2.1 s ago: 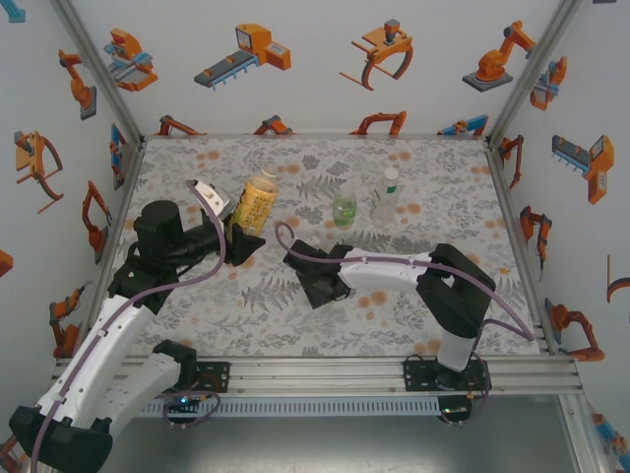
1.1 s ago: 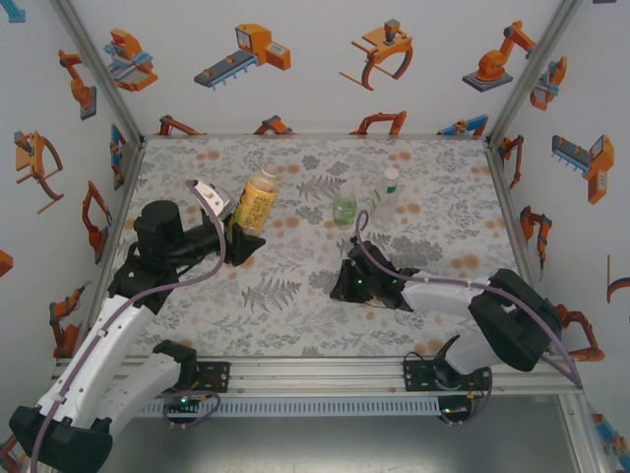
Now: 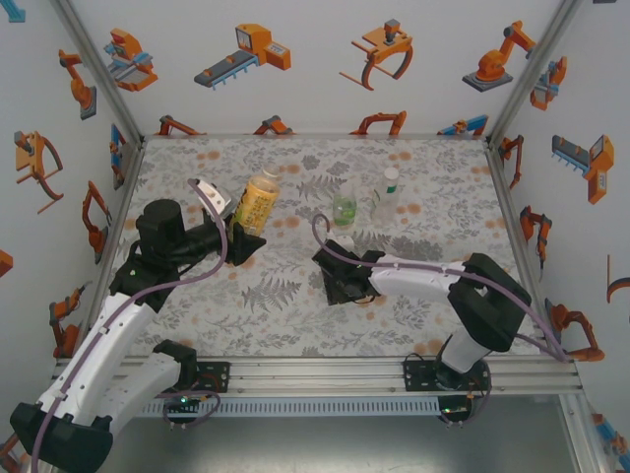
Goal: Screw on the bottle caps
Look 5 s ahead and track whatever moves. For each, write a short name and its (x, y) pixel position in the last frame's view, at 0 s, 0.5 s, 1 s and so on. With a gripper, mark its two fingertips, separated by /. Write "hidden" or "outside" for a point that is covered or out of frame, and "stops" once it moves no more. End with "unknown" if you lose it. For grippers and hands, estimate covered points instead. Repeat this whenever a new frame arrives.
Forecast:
yellow-labelled bottle: (255, 204) (255, 204) (255, 204) (257, 205) (267, 213) (283, 242) (292, 272) (296, 281) (296, 285) stops
pale yellow bottle cap: hidden hidden hidden hidden hidden hidden (346, 259) (339, 274) (335, 278) stops
robot's left gripper: (251, 212)/(264, 227) (251, 212)/(264, 227) (251, 213)/(264, 227) (252, 213)/(265, 227) (264, 220)/(274, 237) (279, 241)/(284, 263) (289, 269)/(289, 292) (290, 277)/(289, 300) (291, 280)/(289, 303) stops
robot's right gripper: (329, 285)/(343, 282) (329, 286)/(343, 283) (330, 285)/(342, 282) (330, 285)/(341, 282) (328, 263)/(339, 259) (330, 247)/(339, 238) (340, 259)/(345, 243) (332, 276)/(334, 259) (330, 279)/(331, 263) (328, 284)/(328, 267) (325, 278)/(326, 263)

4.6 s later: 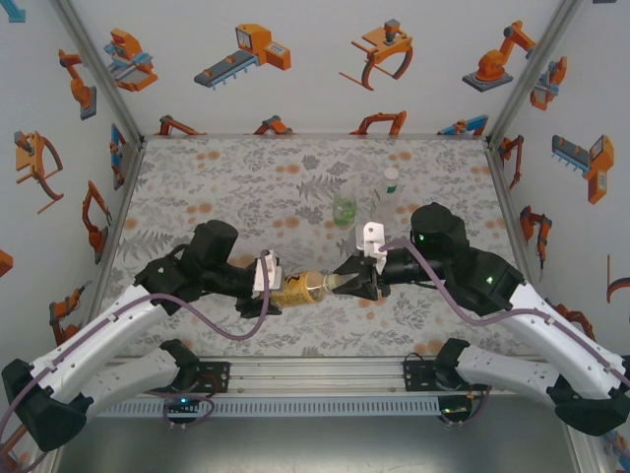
yellow-labelled bottle: (296, 290) (296, 290) (296, 291) (295, 290) (292, 283) (289, 274) (290, 268) (294, 270) (299, 278) stops
pale yellow bottle cap: (333, 282) (333, 282) (334, 282) (329, 282) (324, 273) (319, 263) (319, 257) (328, 258) (334, 267) stops
robot's left gripper: (291, 285)/(289, 308) (288, 283)/(287, 305) (289, 285)/(288, 307) (287, 286)/(285, 308) (281, 282)/(281, 304) (276, 273)/(280, 294) (285, 262)/(289, 284) (290, 268)/(292, 290) (293, 277)/(293, 299) stops
robot's right gripper: (328, 283)/(328, 267) (325, 277)/(326, 262) (324, 278)/(326, 264) (323, 273)/(327, 262) (323, 253)/(330, 255) (324, 240)/(330, 246) (323, 234)/(336, 241) (337, 239)/(349, 228) (332, 274)/(335, 248) (326, 272)/(327, 252) (325, 270)/(326, 254)

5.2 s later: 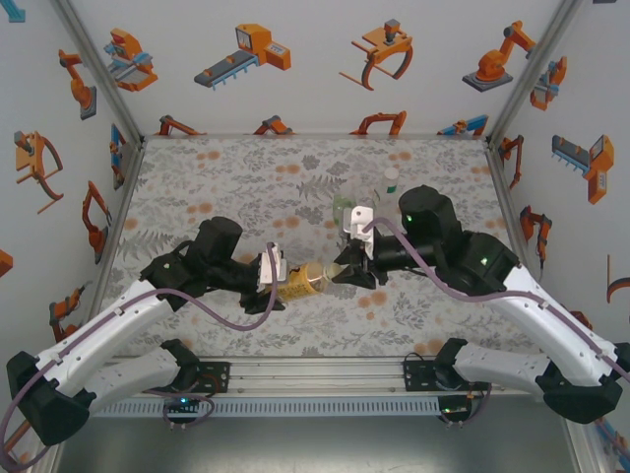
robot's left gripper: (294, 280)/(293, 302) (297, 288)/(293, 310) (298, 289)/(294, 311) (298, 288)/(294, 310) (296, 285)/(293, 306) (289, 276)/(290, 298) (282, 266)/(286, 287) (289, 265)/(292, 286) (296, 279)/(294, 301) stops
robot's right gripper: (325, 271)/(326, 255) (335, 281)/(334, 263) (333, 283)/(331, 265) (331, 283)/(329, 265) (328, 275)/(327, 258) (324, 246)/(330, 239) (325, 228)/(333, 232) (330, 222)/(346, 227) (337, 249)/(347, 227) (325, 277)/(324, 252) (326, 276)/(325, 254)

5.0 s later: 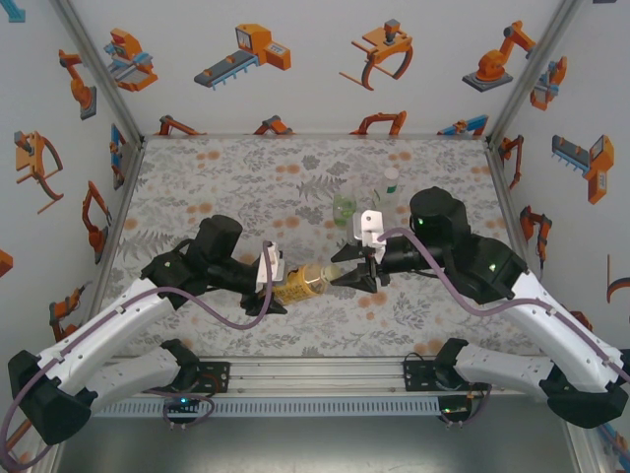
yellow-labelled bottle: (299, 284) (299, 283) (296, 281) (296, 279) (296, 276) (297, 275) (298, 280) (299, 283) (296, 277) (290, 266) (288, 260)
pale yellow bottle cap: (333, 273) (333, 272) (328, 270) (327, 267) (327, 264) (327, 262) (329, 268) (331, 271) (326, 265) (318, 252) (315, 245)
robot's left gripper: (296, 283)/(294, 305) (296, 283)/(294, 305) (294, 282)/(292, 304) (282, 267)/(285, 288) (279, 263)/(284, 284) (294, 276)/(293, 298) (295, 285)/(293, 307) (296, 285)/(293, 307) (293, 282)/(291, 304) (282, 261)/(286, 282) (277, 257)/(283, 278)
robot's right gripper: (326, 276)/(325, 254) (325, 275)/(324, 256) (322, 268)/(323, 254) (321, 231)/(328, 232) (321, 223)/(329, 230) (336, 240)/(348, 225) (328, 281)/(327, 252) (323, 277)/(321, 257) (320, 266)/(321, 251) (322, 226)/(331, 226) (325, 222)/(332, 227)

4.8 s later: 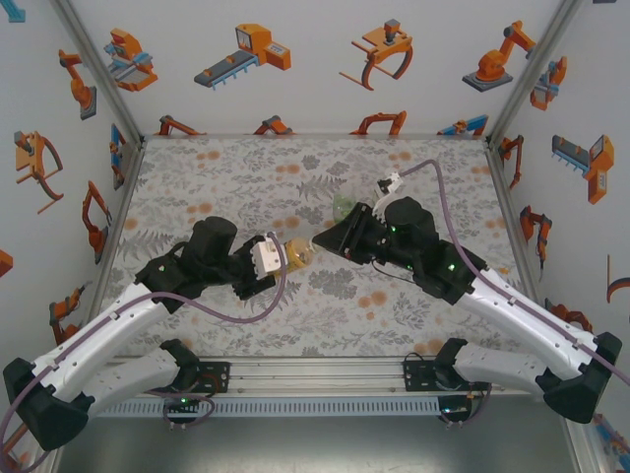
yellow-labelled bottle: (287, 259) (292, 263) (298, 270) (298, 273) (298, 273) (298, 274) (297, 276) (296, 277) (297, 280) (297, 283) (297, 285)
pale yellow bottle cap: (314, 244) (320, 249) (327, 258) (328, 261) (329, 261) (328, 262) (327, 263) (328, 265) (329, 268) (331, 271) (329, 274)
robot's left gripper: (277, 258)/(282, 278) (284, 261)/(288, 282) (293, 273)/(293, 295) (293, 273)/(293, 295) (293, 273)/(293, 295) (292, 275)/(292, 297) (292, 275)/(292, 297) (291, 276)/(291, 298) (293, 279)/(292, 301) (294, 284)/(291, 306) (294, 286)/(291, 308)
robot's right gripper: (324, 222)/(331, 227) (329, 220)/(348, 226) (336, 238)/(350, 221) (330, 267)/(335, 239) (324, 264)/(327, 244) (323, 263)/(325, 247) (321, 267)/(322, 247) (320, 265)/(322, 249) (325, 274)/(325, 257) (323, 275)/(323, 258) (321, 277)/(320, 260)

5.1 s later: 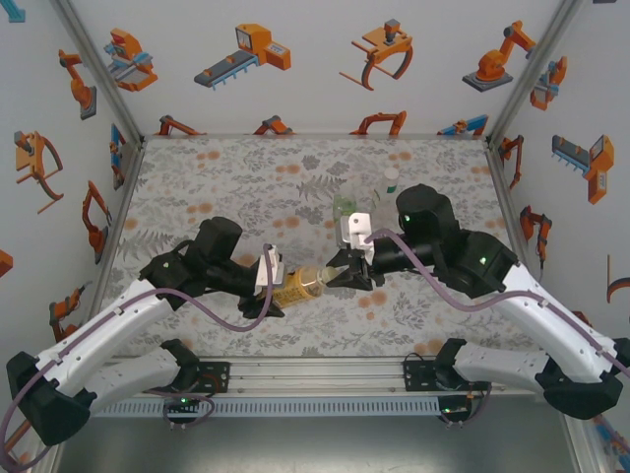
yellow-labelled bottle: (297, 286) (296, 288) (290, 275) (286, 265) (288, 264) (291, 270) (294, 276) (296, 279) (295, 279) (290, 273) (286, 269)
pale yellow bottle cap: (329, 274) (327, 276) (318, 262) (310, 251) (310, 251) (315, 257) (321, 263) (324, 267) (321, 267) (315, 262) (309, 257)
robot's left gripper: (294, 287)/(291, 309) (293, 289)/(290, 310) (287, 277)/(287, 299) (278, 265)/(282, 286) (280, 263)/(285, 284) (288, 268)/(290, 290) (294, 280)/(292, 302) (294, 281)/(292, 303) (295, 282)/(292, 304) (290, 276)/(290, 297) (280, 268)/(284, 289)
robot's right gripper: (320, 277)/(319, 261) (318, 277)/(317, 262) (311, 248)/(316, 238) (316, 226)/(325, 228) (312, 226)/(329, 232) (321, 219)/(341, 215) (327, 273)/(330, 240) (318, 279)/(317, 253) (314, 272)/(313, 255) (310, 256)/(315, 243) (308, 231)/(317, 230)

